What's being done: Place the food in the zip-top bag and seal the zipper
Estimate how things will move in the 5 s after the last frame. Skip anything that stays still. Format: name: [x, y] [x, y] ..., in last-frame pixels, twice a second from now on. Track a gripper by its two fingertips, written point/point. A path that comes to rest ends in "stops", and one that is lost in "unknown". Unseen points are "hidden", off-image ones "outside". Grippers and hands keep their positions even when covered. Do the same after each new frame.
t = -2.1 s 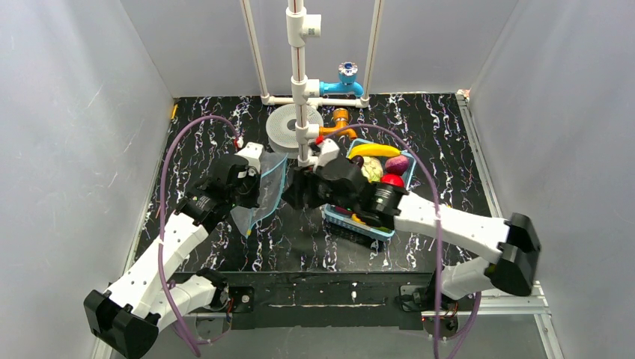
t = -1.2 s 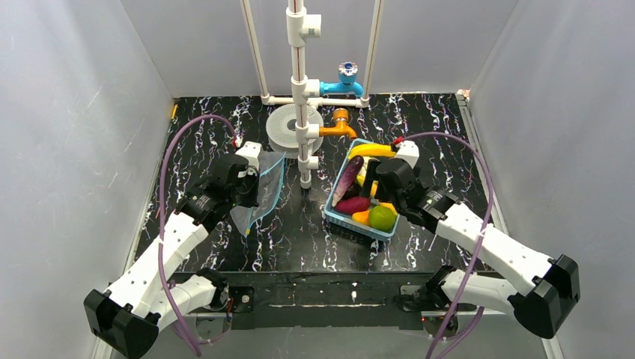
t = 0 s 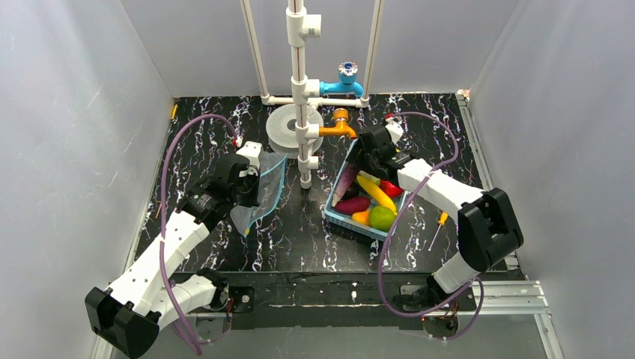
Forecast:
clear zip-top bag: [259, 191] [259, 192] [254, 194] [256, 206] [259, 212] [265, 212] stops
long purple eggplant: [347, 178] [348, 176] [345, 175] [306, 183] [279, 193] [272, 205] [267, 214] [264, 216] stops
robot's left gripper: [256, 191]/[256, 191] [257, 191]/[257, 191] [253, 194]/[253, 194] [259, 207]/[259, 207] [264, 210]/[264, 210] [269, 202]/[269, 202] stops
robot's right gripper: [349, 156]/[366, 165] [355, 149]/[367, 156] [346, 152]/[357, 156] [298, 160]/[311, 162] [284, 165]/[299, 166] [278, 182]/[293, 182] [264, 188]/[294, 183] [279, 206]/[308, 197] [328, 188]/[358, 182] [359, 190]/[388, 186] [374, 148]/[397, 162]

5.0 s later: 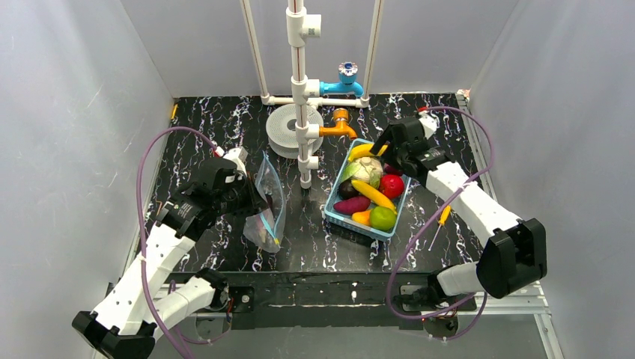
green round fruit: [382, 218] [382, 218] [383, 218] [384, 217] [386, 216] [386, 216] [386, 216] [386, 216] [387, 216] [390, 215] [395, 213]
robot's right gripper: [375, 147]/[397, 162] [396, 137]/[409, 154] [390, 142]/[403, 156] [390, 144]/[396, 151] [399, 142]/[399, 142] [389, 146]/[395, 154] [373, 147]/[378, 163] [373, 144]/[378, 164] [375, 144]/[379, 163] [376, 143]/[378, 153] [380, 134]/[381, 144]

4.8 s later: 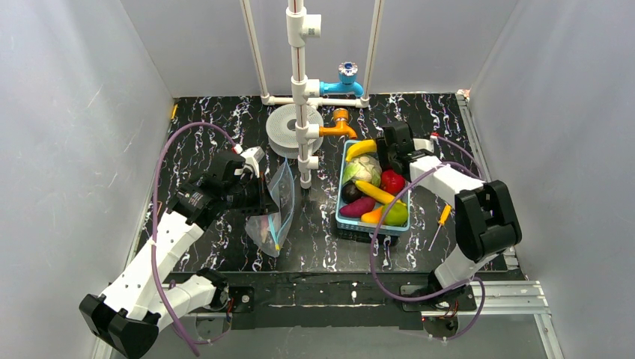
yellow banana: [365, 148] [360, 172] [352, 194] [319, 192] [285, 190] [288, 202] [289, 209] [289, 211] [292, 213] [278, 216] [270, 219]
robot's right gripper: [379, 139]/[380, 149] [375, 145]/[379, 155] [349, 184]/[358, 190] [303, 177]/[315, 179] [282, 157]/[296, 160] [289, 174]/[303, 176] [283, 183]/[297, 184] [289, 186]/[301, 189] [278, 191]/[303, 195] [282, 195]/[298, 196] [288, 192]/[294, 192]

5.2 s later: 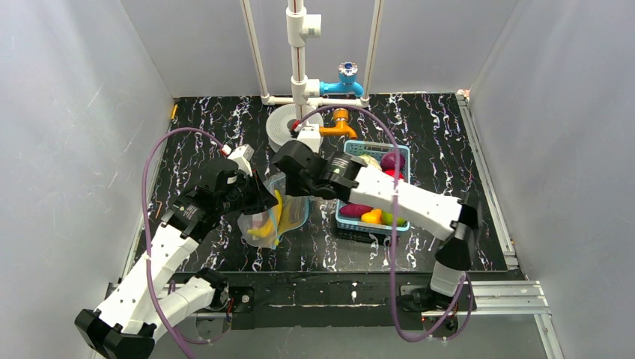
yellow banana: hidden hidden [378, 193] [378, 193] [378, 193] [378, 193] [378, 193] [368, 189] [357, 184] [345, 178] [309, 197]
robot's right gripper: [287, 185]/[294, 185] [349, 174]/[362, 176] [356, 186]/[379, 192] [350, 178]/[372, 194] [359, 168]/[364, 191] [363, 177]/[366, 196] [362, 180]/[365, 196] [358, 179]/[359, 190] [347, 165]/[348, 176] [334, 182]/[339, 190] [300, 229]/[309, 228]

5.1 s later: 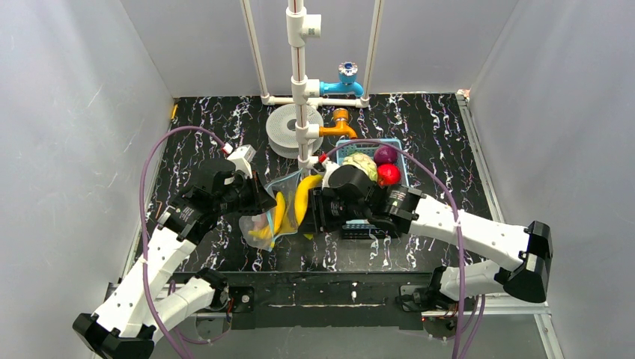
yellow banana: [274, 219] [273, 220] [267, 224] [265, 229] stops
yellow banana: [305, 199] [286, 205] [283, 216] [283, 219] [280, 222] [272, 225] stops
robot's right gripper: [299, 230]/[308, 228] [288, 236]/[298, 233] [284, 240]/[295, 238] [280, 226]/[291, 225] [271, 223]/[296, 220] [285, 208]/[310, 204] [357, 191]/[380, 198] [361, 189]/[385, 194] [385, 200]/[415, 202] stops

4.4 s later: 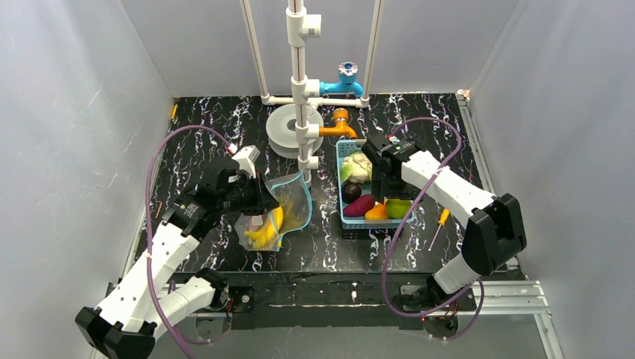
long purple eggplant: [255, 221] [255, 221] [255, 221] [255, 221] [255, 221] [257, 222] [263, 225] [266, 229] stops
yellow banana: [265, 229] [265, 229] [265, 229] [265, 229] [265, 229] [267, 230] [276, 232] stops
yellow banana: [272, 226] [272, 226] [272, 226] [272, 226] [272, 226] [274, 226] [285, 226] stops
green round fruit: [398, 207] [397, 208] [396, 208] [386, 196] [345, 191] [299, 197] [294, 200] [290, 219] [275, 224] stops
robot's right gripper: [384, 201]/[414, 203] [383, 204]/[411, 204] [385, 205]/[407, 204] [381, 196]/[405, 197] [343, 183]/[362, 183] [294, 199]/[311, 191] [289, 198]/[306, 191] [280, 201]/[303, 192] [291, 192]/[314, 183] [344, 180]/[367, 179] [356, 185]/[377, 191]

